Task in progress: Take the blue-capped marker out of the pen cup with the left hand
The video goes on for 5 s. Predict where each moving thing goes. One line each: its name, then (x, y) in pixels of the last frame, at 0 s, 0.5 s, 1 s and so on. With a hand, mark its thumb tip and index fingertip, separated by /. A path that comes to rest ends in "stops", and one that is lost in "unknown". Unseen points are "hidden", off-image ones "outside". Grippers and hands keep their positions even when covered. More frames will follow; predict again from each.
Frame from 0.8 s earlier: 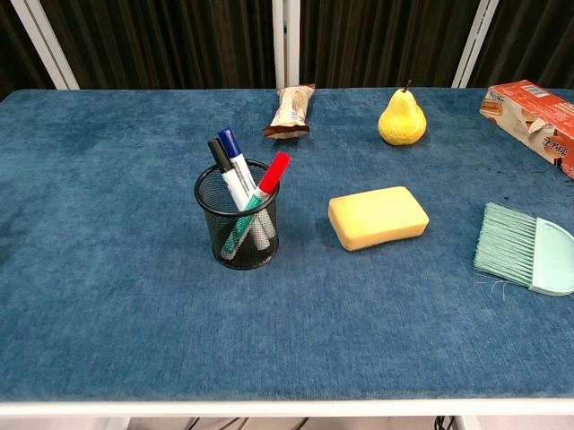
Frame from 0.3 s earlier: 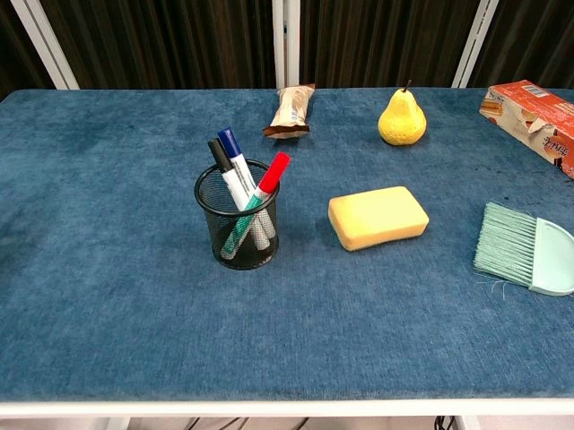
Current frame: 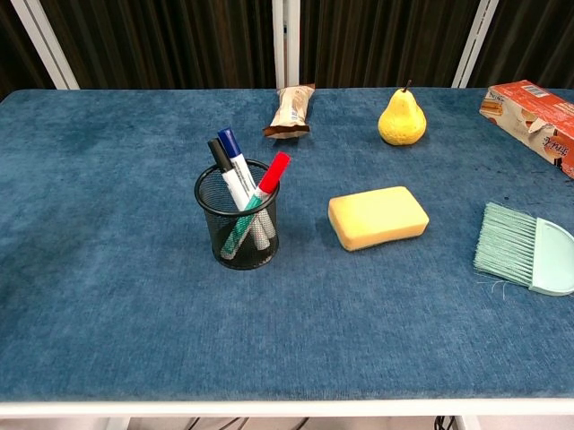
blue-capped marker: (248, 183) (248, 183) (248, 183) (248, 183) (248, 183) (248, 183) (247, 183) (246, 180) (226, 113) (177, 50) (146, 143)
left robot hand: outside (88, 143)/(144, 74) (163, 151)/(210, 103) (223, 154)/(259, 127) (223, 146)/(242, 134) (222, 144)/(235, 137) (223, 145)/(234, 139) (224, 143)/(234, 138) outside (154, 2)/(167, 0) (119, 73)/(139, 54)

